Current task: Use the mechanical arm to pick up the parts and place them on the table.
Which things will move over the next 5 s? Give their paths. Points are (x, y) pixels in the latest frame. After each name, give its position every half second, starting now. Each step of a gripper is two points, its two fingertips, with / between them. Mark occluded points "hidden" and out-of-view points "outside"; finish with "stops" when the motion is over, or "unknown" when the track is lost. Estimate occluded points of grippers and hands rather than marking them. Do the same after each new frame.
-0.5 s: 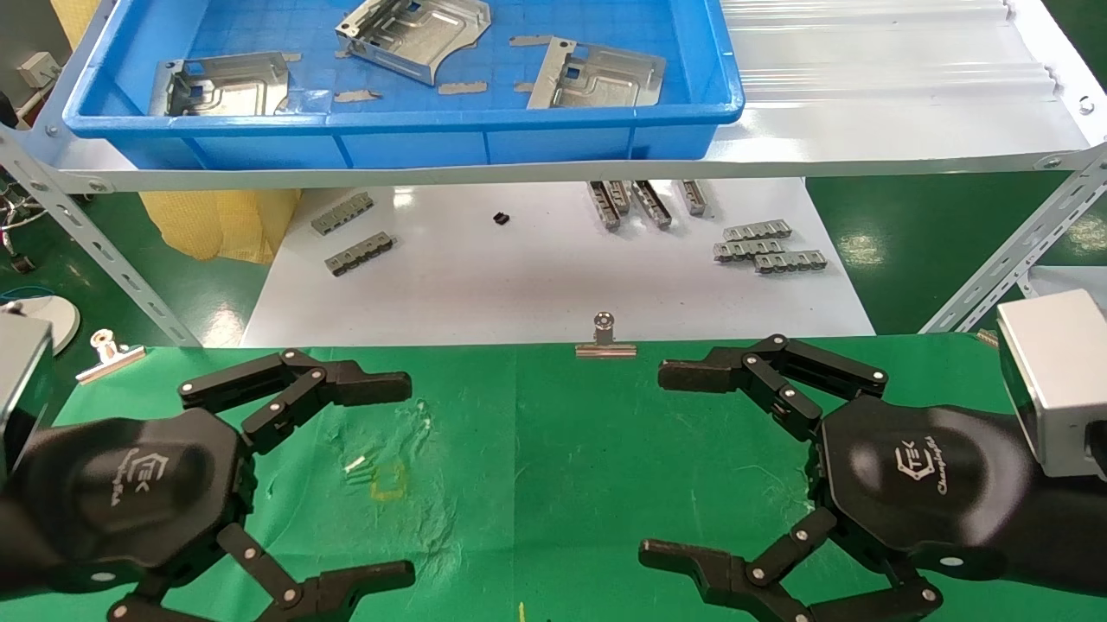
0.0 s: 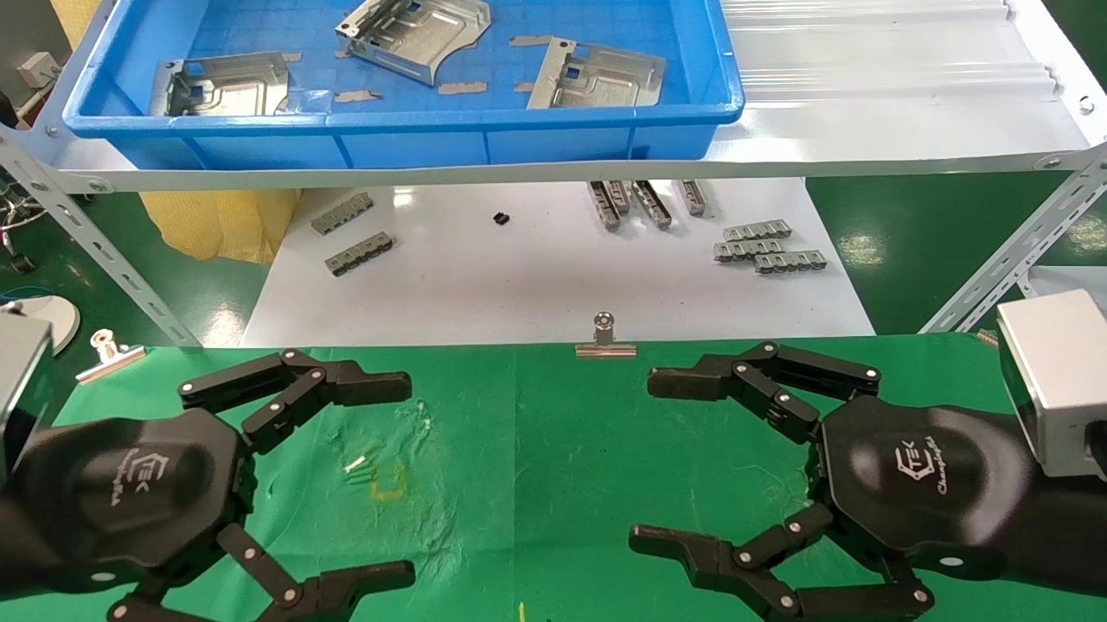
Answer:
stamped metal bracket: (415, 28) (415, 28) (415, 28) (415, 28) (415, 28) (415, 28) (418, 26) (423, 23) (412, 20) (442, 161) (407, 419)
robot's left gripper: (407, 554)/(405, 401) (407, 554)/(405, 401) (411, 493)/(403, 352) (442, 133)/(396, 58) outside (416, 10)/outside (413, 7)/outside outside outside (427, 92)/(422, 77) (418, 379)/(418, 366)
robot's right gripper: (702, 521)/(704, 396) (687, 491)/(689, 415) (680, 463)/(681, 438) (679, 453)/(680, 447) (679, 453)/(680, 447) (680, 457)/(680, 443) (683, 478)/(685, 425) (696, 512)/(699, 401) (707, 528)/(709, 392) stops

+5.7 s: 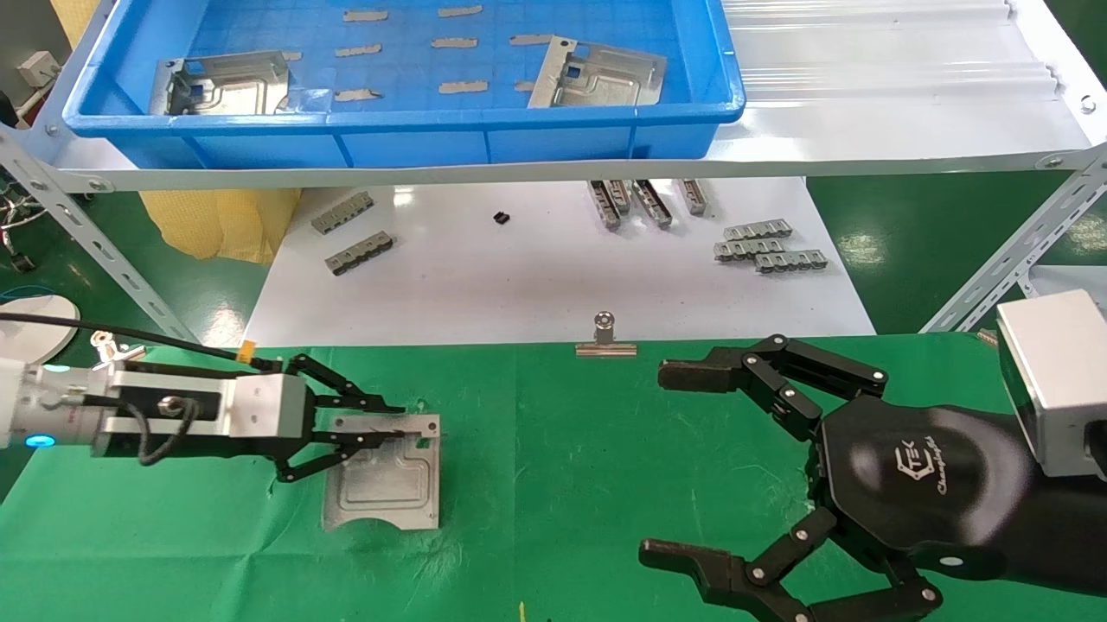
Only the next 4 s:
robot's left gripper: (404, 424)/(405, 410) (412, 408)/(409, 377) (407, 408)/(397, 348) (410, 411)/(395, 334) (414, 406)/(395, 321) (412, 422)/(394, 325) (408, 490)/(399, 363) (407, 572)/(408, 411) (407, 563)/(406, 406)

